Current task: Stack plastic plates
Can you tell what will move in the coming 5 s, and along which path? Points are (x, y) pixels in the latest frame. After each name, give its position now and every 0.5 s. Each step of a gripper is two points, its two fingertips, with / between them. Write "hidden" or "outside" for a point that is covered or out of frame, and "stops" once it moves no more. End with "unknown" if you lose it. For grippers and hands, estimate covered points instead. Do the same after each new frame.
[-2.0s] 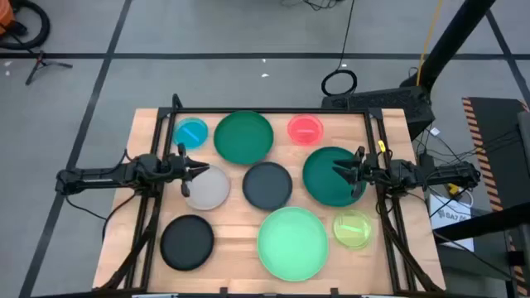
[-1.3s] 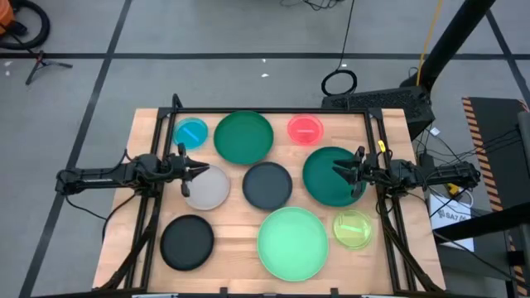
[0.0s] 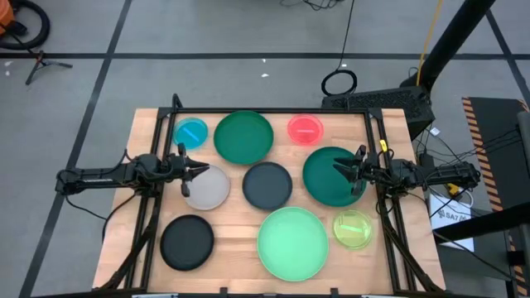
dark teal plate: (335, 176) (335, 176) (335, 176) (335, 176) (335, 176) (335, 176) (335, 175) (334, 171) (333, 160) (311, 135) (274, 117)
robot's left gripper: (209, 166)/(209, 168) (192, 147)/(191, 149) (195, 149)/(195, 151) (191, 148)/(191, 150) (181, 133)/(181, 136) stops
robot's right gripper: (333, 166)/(334, 161) (336, 164)/(336, 159) (325, 152)/(328, 146) (310, 159)/(312, 153) (322, 191)/(324, 186) (317, 201)/(319, 195) (313, 198)/(316, 192) (315, 194)/(315, 193) (325, 188)/(325, 188) (308, 161)/(308, 161) (274, 140)/(274, 140)

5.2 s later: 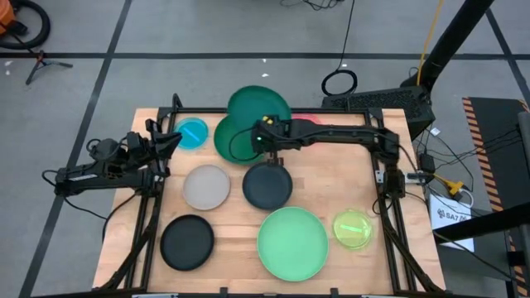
dark teal plate: (259, 113) (244, 132) (243, 136) stops
robot's right gripper: (264, 142)/(264, 142) (259, 152)/(259, 152) (257, 154)/(257, 153) (256, 154)/(255, 150) (259, 157)/(258, 149) (277, 173)/(277, 165) (280, 194)/(279, 185) (306, 211)/(307, 202) (304, 214)/(306, 206) (304, 214)/(305, 208) (304, 212)/(304, 211)

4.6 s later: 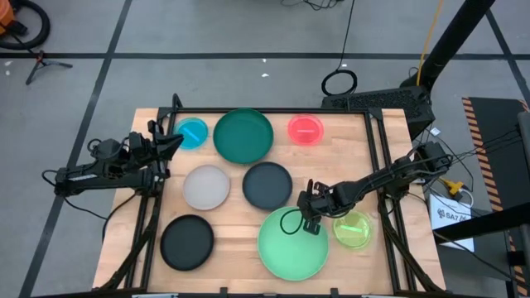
large mint green plate: (292, 243) (296, 246) (294, 244) (271, 220) (256, 173) (254, 147) (248, 131) (246, 122) (246, 124) (245, 125) (244, 128)
robot's right gripper: (304, 213)/(305, 209) (304, 212)/(304, 212) (304, 212)/(304, 212) (283, 191)/(283, 191) (278, 148)/(278, 148) (281, 128)/(281, 128) (274, 114)/(274, 113) (270, 106)/(270, 106) (269, 108)/(270, 108) stops

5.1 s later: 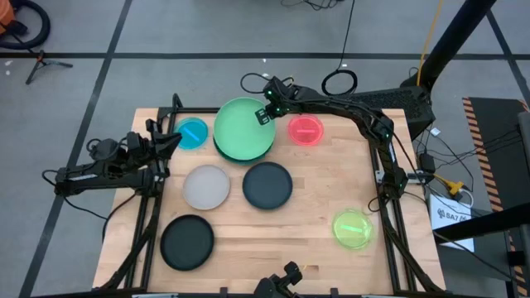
robot's right gripper: (267, 112)/(268, 112) (266, 114)/(267, 114) (265, 114)/(268, 113) (260, 117)/(265, 115) (252, 146)/(255, 141) (276, 175)/(279, 170) (285, 179)/(287, 174) (281, 180)/(282, 174) (281, 170)/(284, 165) stops

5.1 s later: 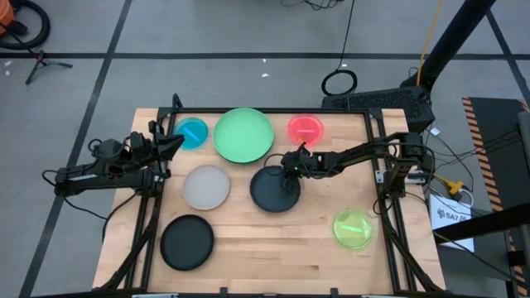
dark gray plate: (275, 189) (270, 190) (258, 173) (245, 156) (233, 138) (235, 135) stops
robot's left gripper: (184, 136)/(184, 138) (184, 136)/(184, 138) (184, 136)/(184, 138) (184, 136)/(184, 138) (184, 136)/(184, 138) (183, 136)/(184, 138) (184, 136)/(184, 138) (184, 136)/(184, 138) (184, 136)/(185, 139) (185, 136)/(185, 139) (191, 148)/(191, 150)
robot's right gripper: (280, 172)/(283, 167) (280, 170)/(280, 170) (272, 171)/(272, 171) (254, 147)/(254, 146) (252, 122)/(252, 122) (248, 117)/(248, 117) (258, 120)/(258, 120) (258, 120)/(259, 120) (258, 120)/(259, 120) (259, 122)/(263, 120) (265, 140)/(268, 136)

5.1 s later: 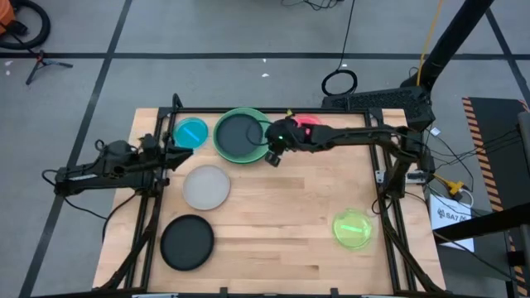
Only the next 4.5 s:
robot's left gripper: (194, 151)/(193, 154) (214, 180)/(214, 182) (187, 211)/(188, 213) (183, 217)/(183, 219) (181, 219)/(181, 221) (182, 216)/(182, 218) (182, 215)/(183, 218) (189, 214)/(189, 215) (185, 208)/(186, 215) (187, 209)/(188, 216)
robot's right gripper: (267, 142)/(269, 138) (279, 136)/(281, 132) stops

